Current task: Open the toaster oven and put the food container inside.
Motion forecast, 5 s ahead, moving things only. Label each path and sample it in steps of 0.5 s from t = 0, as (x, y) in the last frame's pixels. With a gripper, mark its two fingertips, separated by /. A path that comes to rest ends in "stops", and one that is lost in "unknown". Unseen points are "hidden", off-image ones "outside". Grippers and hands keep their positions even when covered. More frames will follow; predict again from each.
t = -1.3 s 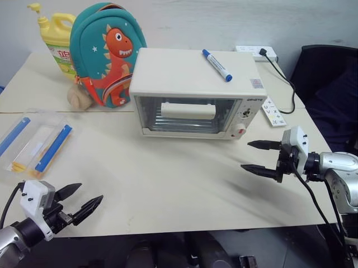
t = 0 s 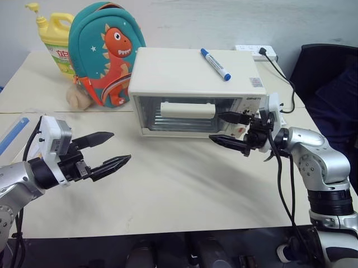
glass toaster oven door with white handle: (186, 116) (186, 123) (186, 133) (188, 146) (187, 161) stops
clear food container with blue clips: (35, 142) (35, 142) (35, 142) (35, 142) (35, 142) (35, 142) (35, 142) (35, 142) (41, 143) (55, 144) (116, 151)
left gripper: (114, 134)/(131, 156) (125, 112)/(138, 130) (141, 113)/(147, 122) (150, 133)/(152, 136) (144, 164)/(144, 166) (59, 191)/(79, 191) (10, 178)/(26, 179) (16, 155)/(17, 162) (28, 150)/(24, 158) (29, 148)/(26, 155) (87, 143)/(83, 148)
right gripper: (218, 115)/(209, 136) (206, 129)/(199, 153) (204, 143)/(197, 169) (234, 159)/(227, 184) (241, 128)/(239, 161) (215, 124)/(217, 152) (201, 122)/(206, 149) (200, 122)/(205, 151) (211, 126)/(213, 155) (232, 132)/(231, 160) (251, 139)/(246, 166)

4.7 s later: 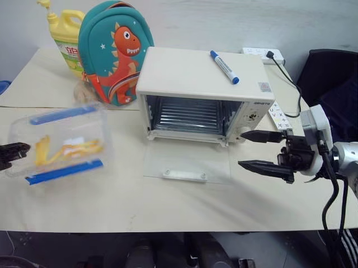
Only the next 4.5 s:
clear food container with blue clips: (61, 144) (153, 156) (177, 158) (177, 159) (179, 160) (186, 144) (194, 123) (193, 111) stops
left gripper: (30, 147)/(27, 154) (125, 141)/(121, 144) (155, 134)/(152, 137) (148, 100)/(144, 106) (116, 176)/(114, 178) (144, 161)/(142, 163) (172, 143)/(170, 146) (180, 129)/(178, 131) (166, 128)/(164, 130) (118, 134)/(119, 160)
right gripper: (240, 135)/(238, 162) (258, 142)/(252, 169) (256, 144)/(248, 171) (258, 147)/(252, 169) (214, 218)/(214, 221) (205, 188)/(205, 190) (206, 150)/(206, 152) (210, 127)/(210, 130) (223, 145)/(224, 147) (225, 180)/(225, 182)

